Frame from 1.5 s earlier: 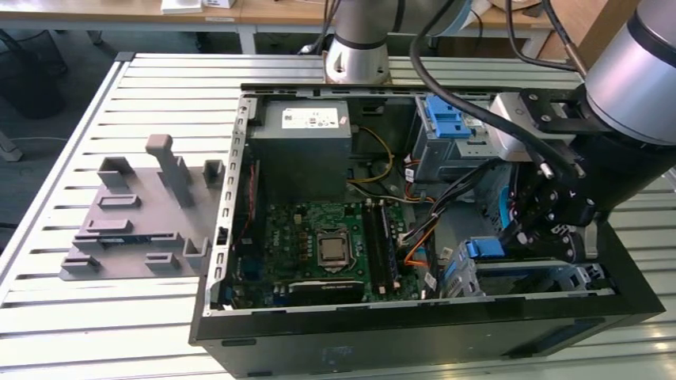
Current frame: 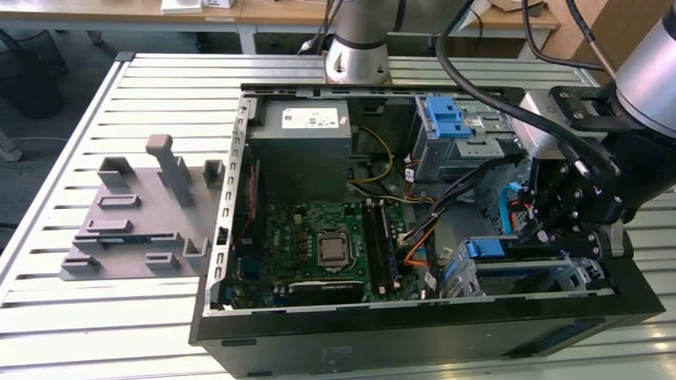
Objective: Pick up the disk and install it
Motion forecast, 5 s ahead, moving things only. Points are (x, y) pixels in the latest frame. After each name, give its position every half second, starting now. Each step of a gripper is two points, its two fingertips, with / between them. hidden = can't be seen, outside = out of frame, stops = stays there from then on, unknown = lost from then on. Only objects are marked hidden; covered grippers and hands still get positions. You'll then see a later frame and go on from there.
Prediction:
gripper: (530, 239)/(530, 239) (532, 238)/(532, 239) (534, 236)/(534, 236) (536, 235)/(536, 235) (543, 234)/(543, 235) (545, 234)/(546, 234) (544, 231)/(547, 237) (543, 228)/(549, 240) (543, 226)/(549, 238) (541, 222)/(547, 233) (541, 219)/(547, 230)

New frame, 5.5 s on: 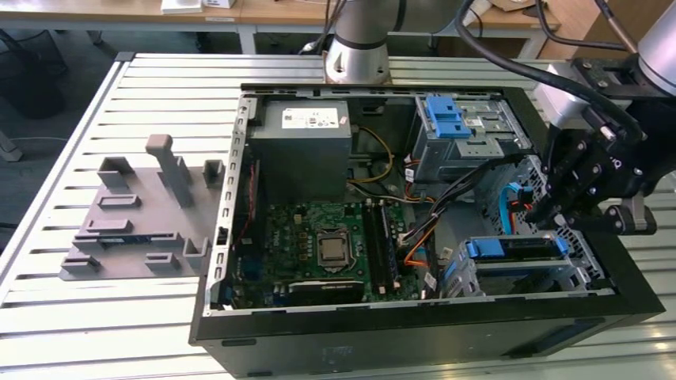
gripper: (541, 214)/(547, 226) (541, 211)/(546, 223) (539, 210)/(544, 221) (537, 208)/(542, 219) (535, 208)/(540, 219) (533, 209)/(538, 219) (533, 210)/(537, 219) (534, 212)/(536, 217) (534, 213)/(536, 218) (537, 220)/(539, 224) (540, 225)/(541, 230)

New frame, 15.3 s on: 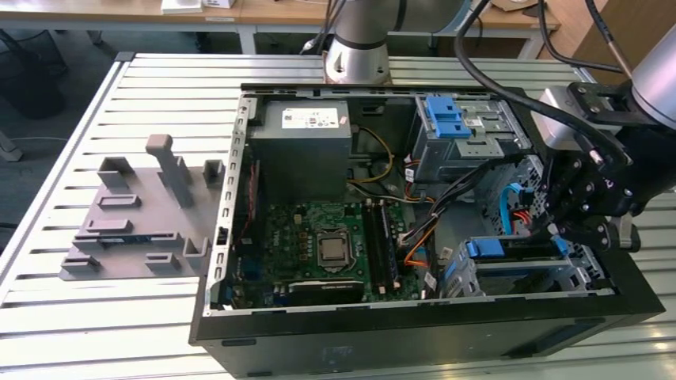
gripper: (540, 232)/(540, 233) (532, 233)/(532, 233) (534, 230)/(535, 230) (540, 223)/(540, 223) (529, 222)/(529, 223) (530, 217)/(530, 217) (534, 205)/(535, 206) (532, 196)/(532, 196) (529, 190)/(529, 190) (528, 188)/(528, 188) (526, 184)/(528, 190)

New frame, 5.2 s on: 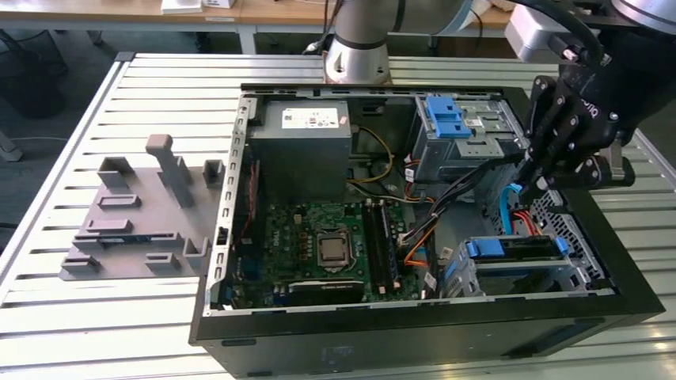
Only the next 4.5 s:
gripper: (525, 184)/(529, 193) (522, 185)/(527, 197) (519, 189)/(524, 200) (518, 196)/(520, 201) (516, 195)/(517, 199) (517, 201)/(518, 206) (515, 208)/(517, 213) (515, 218)/(516, 222) (515, 220)/(517, 225) (517, 227)/(518, 233)

